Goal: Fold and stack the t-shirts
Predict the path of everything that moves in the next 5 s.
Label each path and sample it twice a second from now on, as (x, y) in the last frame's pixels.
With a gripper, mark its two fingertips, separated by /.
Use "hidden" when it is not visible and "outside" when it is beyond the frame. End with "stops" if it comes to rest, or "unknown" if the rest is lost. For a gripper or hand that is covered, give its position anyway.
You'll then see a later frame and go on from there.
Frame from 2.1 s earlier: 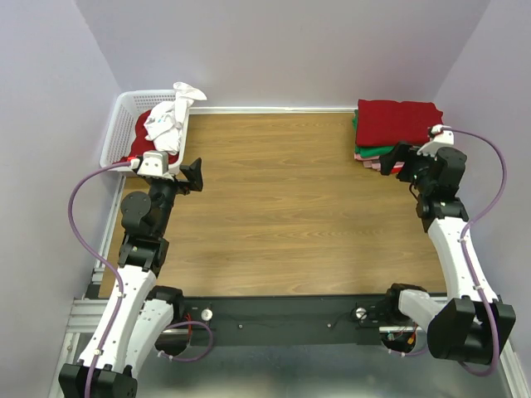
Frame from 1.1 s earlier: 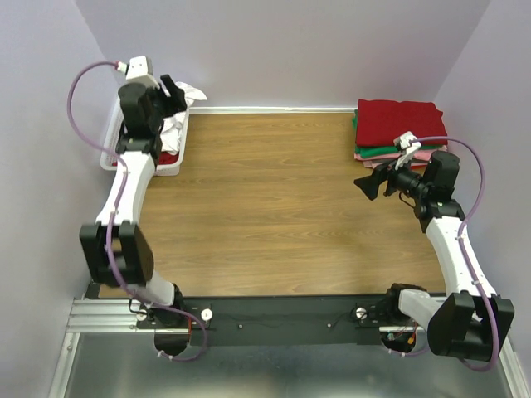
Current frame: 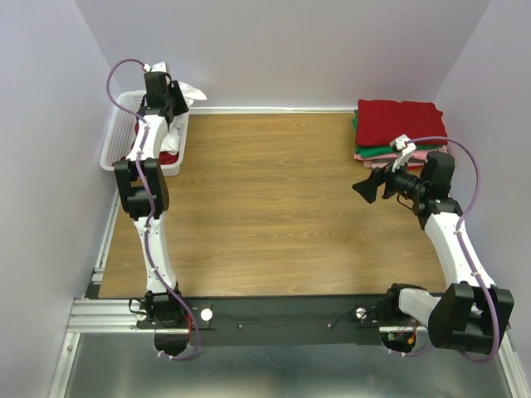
white t-shirt: (171, 119) (171, 119) (171, 119) (182, 114) (212, 116) (268, 128) (296, 188) (287, 227) stops
robot's left gripper: (172, 109)/(183, 105) (173, 107)/(181, 105) (177, 107)/(177, 107) (166, 35)/(166, 35) outside outside (278, 96)/(278, 96) (243, 196)/(260, 200) (228, 206)/(246, 209) (236, 219)/(253, 219) (245, 220)/(263, 221)
robot's right gripper: (354, 185)/(373, 173) (354, 185)/(373, 173) (355, 185)/(374, 173) (359, 183)/(379, 171) (361, 183)/(381, 171) (362, 183)/(382, 171) (363, 182)/(383, 171) (360, 187)/(378, 173) (350, 202)/(362, 188) (320, 206)/(329, 194) (318, 207)/(327, 199)

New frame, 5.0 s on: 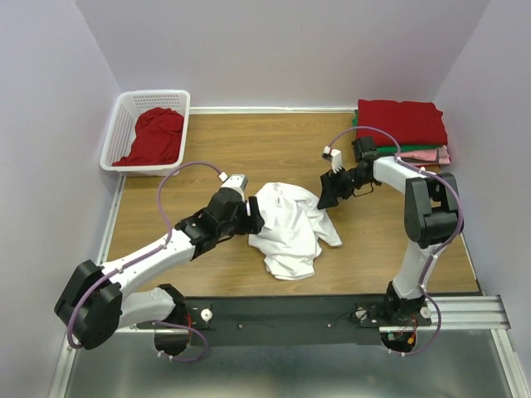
white t-shirt: (287, 227) (287, 227) (285, 193) (276, 122) (297, 182) (301, 212) (301, 212) (301, 212) (301, 212) (297, 215) (290, 220)
robot's left gripper: (245, 220)/(263, 221) (249, 221)/(257, 222) (250, 190)/(250, 190) (219, 78)/(219, 78) (248, 204)/(260, 212) (237, 212)/(256, 218) (230, 217)/(250, 213) (222, 235)/(239, 226) (227, 221)/(241, 213) (230, 218)/(230, 218) (214, 226)/(220, 221)
robot's right gripper: (318, 207)/(327, 199) (317, 204)/(319, 202) (324, 160)/(324, 160) (358, 66)/(358, 66) (368, 202)/(377, 184) (350, 211)/(363, 191) (347, 215)/(357, 203) stops

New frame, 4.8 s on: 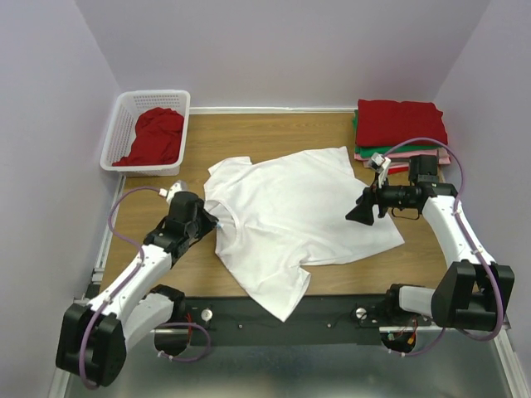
robot's left gripper: (217, 219)/(217, 219) (207, 221)/(226, 212) (201, 159)/(214, 157) (196, 164)/(204, 162) (198, 169)/(206, 168) (201, 169)/(209, 169) (201, 166)/(209, 165) (204, 170)/(211, 169) (208, 171)/(209, 171) (206, 161)/(206, 161) (204, 152)/(204, 152)
robot's right gripper: (346, 215)/(356, 202) (346, 215)/(356, 202) (346, 216)/(355, 203) (346, 216)/(355, 204) (346, 216)/(355, 204) (346, 216)/(355, 204) (346, 216)/(355, 204) (346, 216)/(355, 204) (346, 216)/(355, 204) (346, 216)/(355, 204) (343, 178)/(354, 171)

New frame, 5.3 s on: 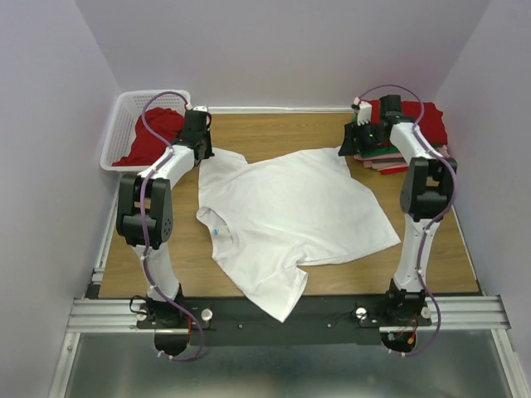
white t-shirt: (287, 219) (287, 219) (287, 219) (287, 219) (284, 212) (270, 175) (270, 146) (282, 190) (283, 230) (281, 240) (277, 230)
robot's left gripper: (204, 152)/(204, 152) (204, 153)/(204, 153) (204, 153)/(204, 153) (204, 153)/(204, 153) (202, 144)/(202, 144) (188, 114)/(188, 114) (131, 72)/(131, 72) (105, 83)/(105, 83) (202, 151)/(202, 151) (209, 150)/(209, 150) (206, 144)/(206, 144)
robot's right gripper: (338, 154)/(349, 150) (333, 150)/(344, 147) (335, 150)/(340, 149) (336, 150)/(336, 150) (333, 137)/(333, 137) (354, 106)/(354, 106) (412, 71)/(412, 71) (440, 74)/(440, 74) (354, 148)/(354, 148) (336, 150)/(336, 150) (339, 141)/(339, 141)

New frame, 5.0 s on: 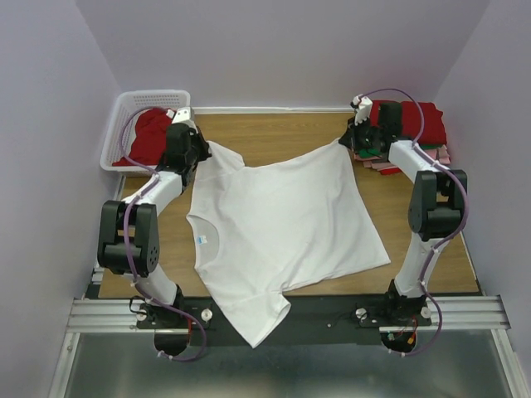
white t-shirt: (277, 230) (276, 228) (276, 229) (277, 230) (277, 231) (278, 233) (280, 235) (282, 236) stops
robot's left gripper: (206, 144)/(206, 144) (204, 139)/(204, 139) (207, 154)/(207, 154) (205, 158)/(205, 158) (207, 169)/(207, 169) (211, 181)/(211, 181) (212, 190)/(212, 190) (213, 197)/(213, 197) (212, 203)/(212, 203) (212, 206)/(212, 206) (212, 209)/(212, 209)
robot's right gripper: (339, 141)/(339, 141) (337, 146)/(337, 146) (338, 150)/(338, 150) (339, 152)/(339, 152) (338, 151)/(338, 151) (338, 149)/(338, 149) (338, 149)/(338, 149) (339, 150)/(339, 150) (342, 156)/(342, 156) stops

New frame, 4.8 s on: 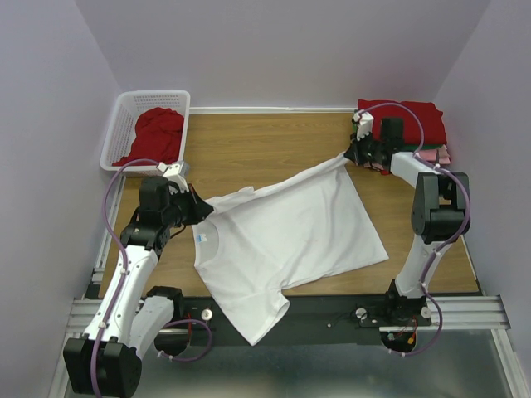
robot's left gripper: (212, 207)/(212, 207) (213, 213)/(213, 213) (213, 215)/(213, 215) (214, 218)/(214, 218) (218, 226)/(218, 226) (211, 221)/(229, 221) (231, 216)/(244, 217) (191, 207)/(203, 201) (188, 208)/(197, 201) (194, 208)/(196, 206) (189, 204)/(189, 204)
robot's right gripper: (345, 155)/(345, 155) (347, 160)/(347, 160) (353, 168)/(353, 168) (360, 179)/(378, 167) (354, 179)/(371, 167) (352, 180)/(369, 167) (351, 185)/(367, 176) (353, 182)/(366, 180) (349, 181)/(363, 180) (348, 181)/(360, 180) (351, 179)/(351, 179)

